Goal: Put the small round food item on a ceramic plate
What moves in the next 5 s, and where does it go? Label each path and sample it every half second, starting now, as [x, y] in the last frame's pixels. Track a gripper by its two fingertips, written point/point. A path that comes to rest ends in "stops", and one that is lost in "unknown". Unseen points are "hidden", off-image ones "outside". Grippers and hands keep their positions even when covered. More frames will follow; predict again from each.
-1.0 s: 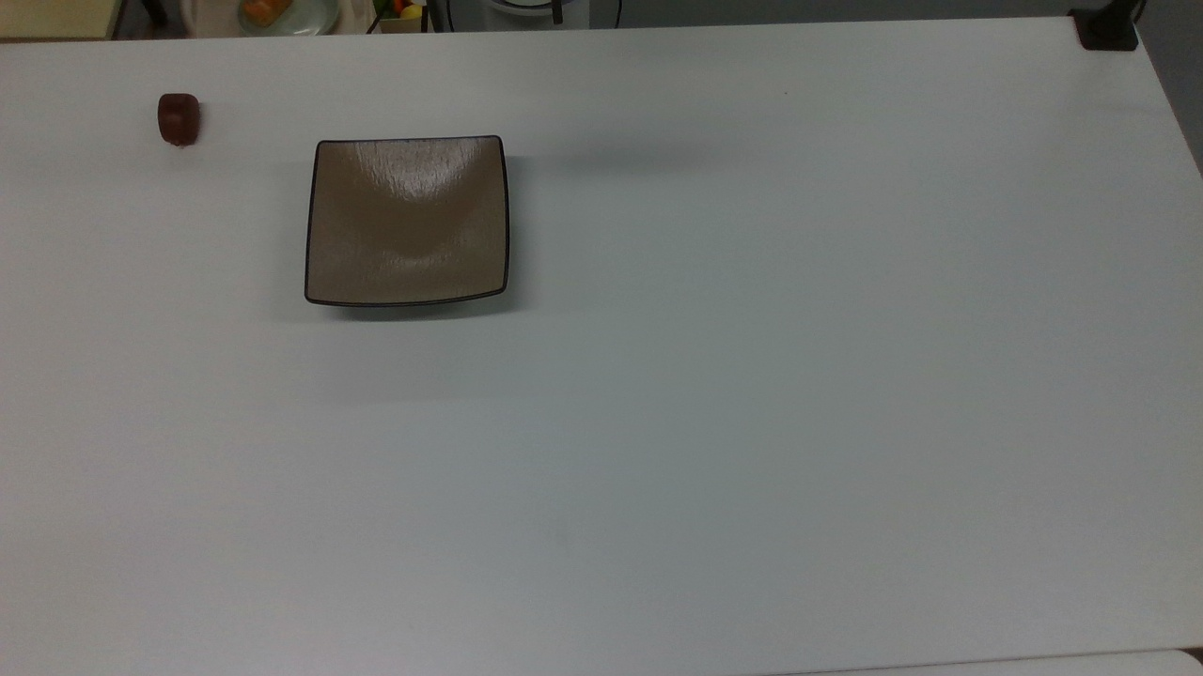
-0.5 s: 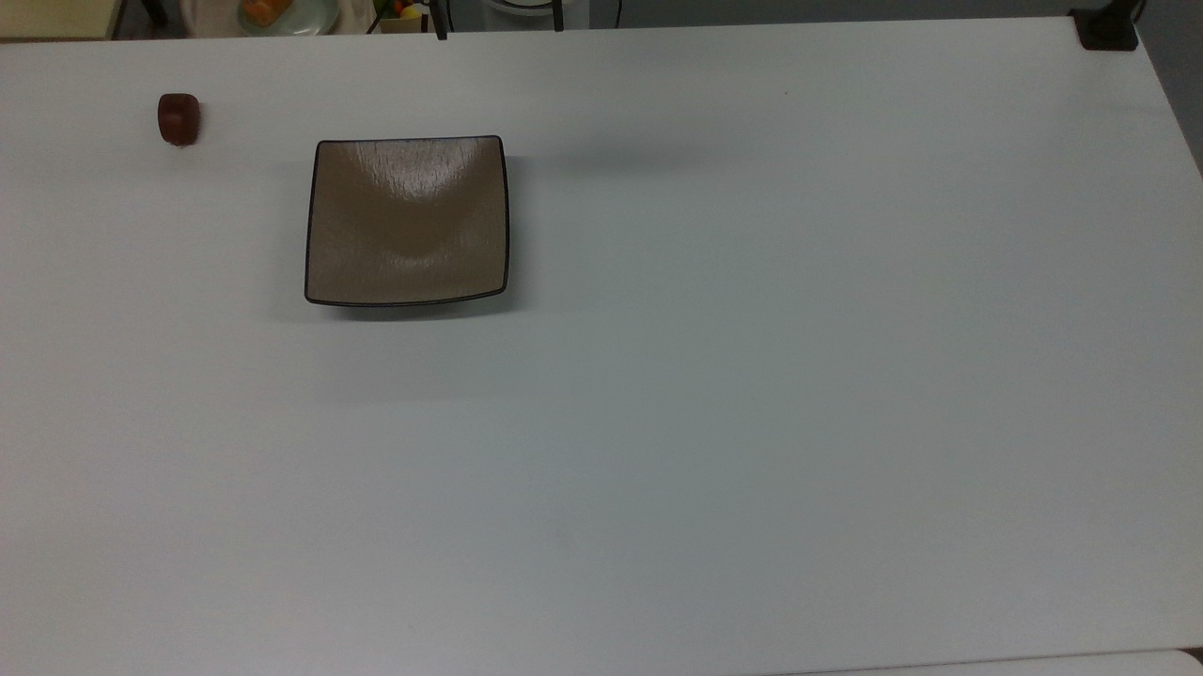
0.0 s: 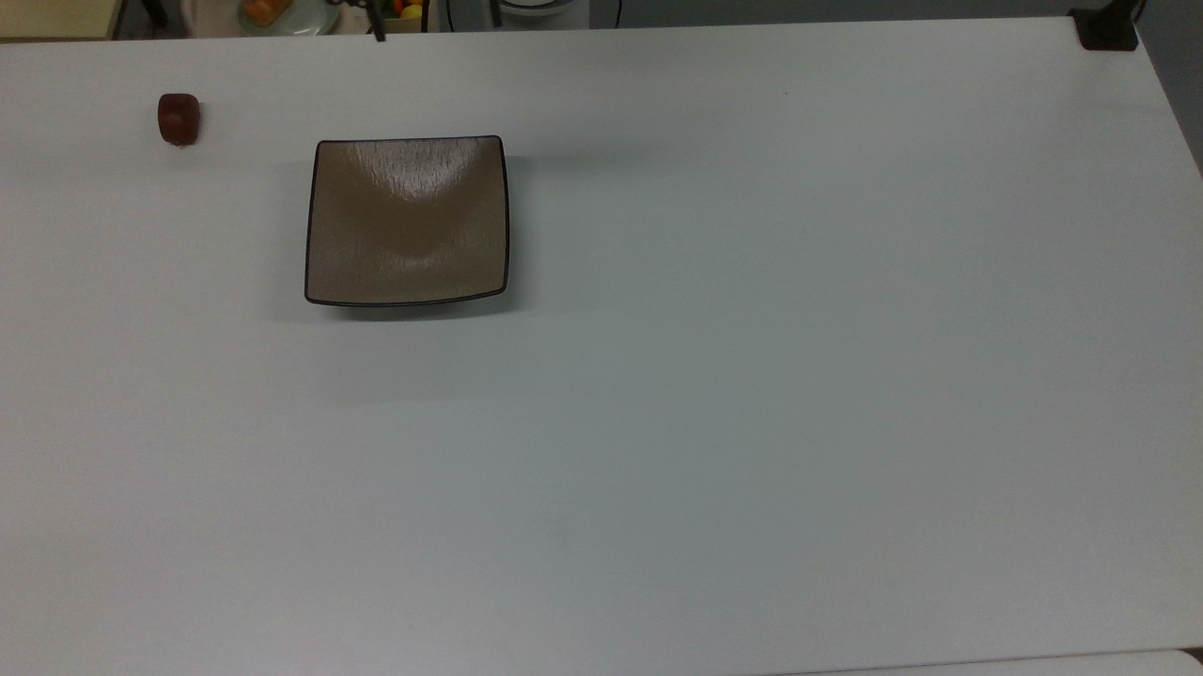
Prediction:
small dark red food item: [179, 118] [179, 118] [179, 118] [179, 118] [179, 118] [179, 118] [179, 118] [178, 119] [172, 109] [162, 57] [200, 28]
black two-finger gripper: [380, 41]/[496, 28] [305, 21]/[423, 16] [237, 11]/[352, 15] outside [129, 53]/[216, 56] [125, 87]/[211, 83] [127, 111]/[207, 107] [145, 117]/[204, 112] [160, 101]/[181, 100] [150, 47]/[171, 46] [186, 17]/[209, 15]

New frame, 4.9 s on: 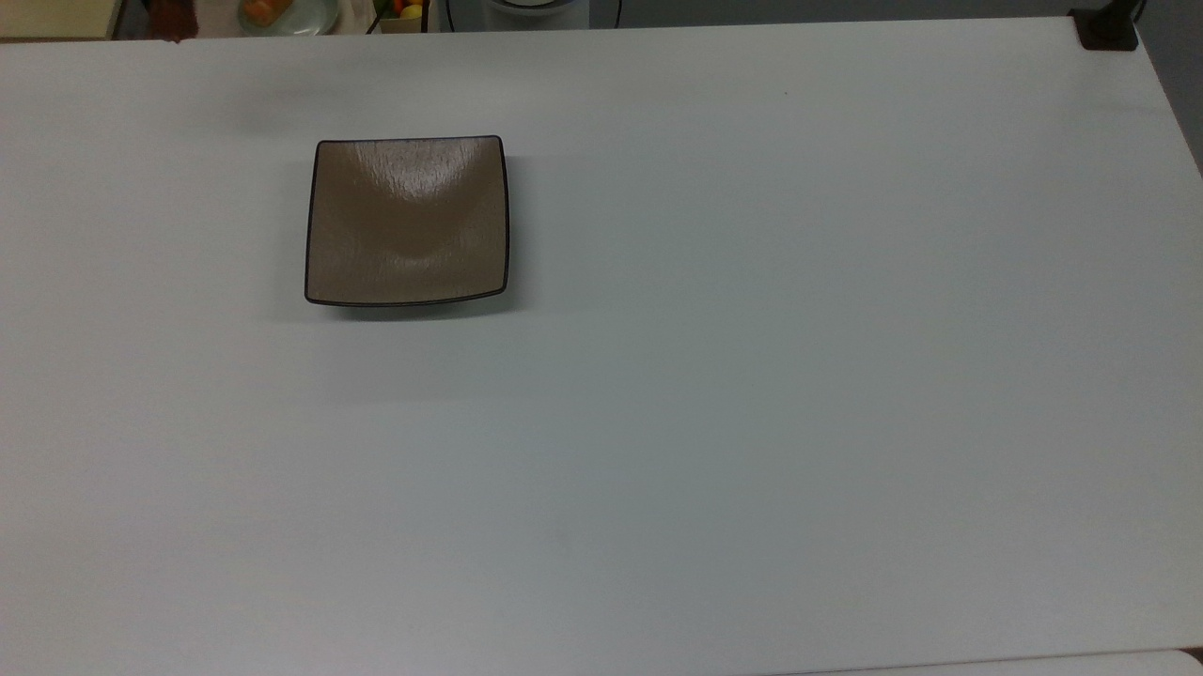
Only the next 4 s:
small dark red food item: [173, 15] [273, 65] [343, 146] [390, 206] [400, 223] stops
black two-finger gripper: [160, 4]/[182, 2] [260, 54]/[282, 50] [331, 136]/[354, 132] [379, 198]/[400, 194] [379, 218]/[434, 208] [362, 219]/[447, 203] [331, 114]/[430, 103] [304, 6]/[414, 0] outside

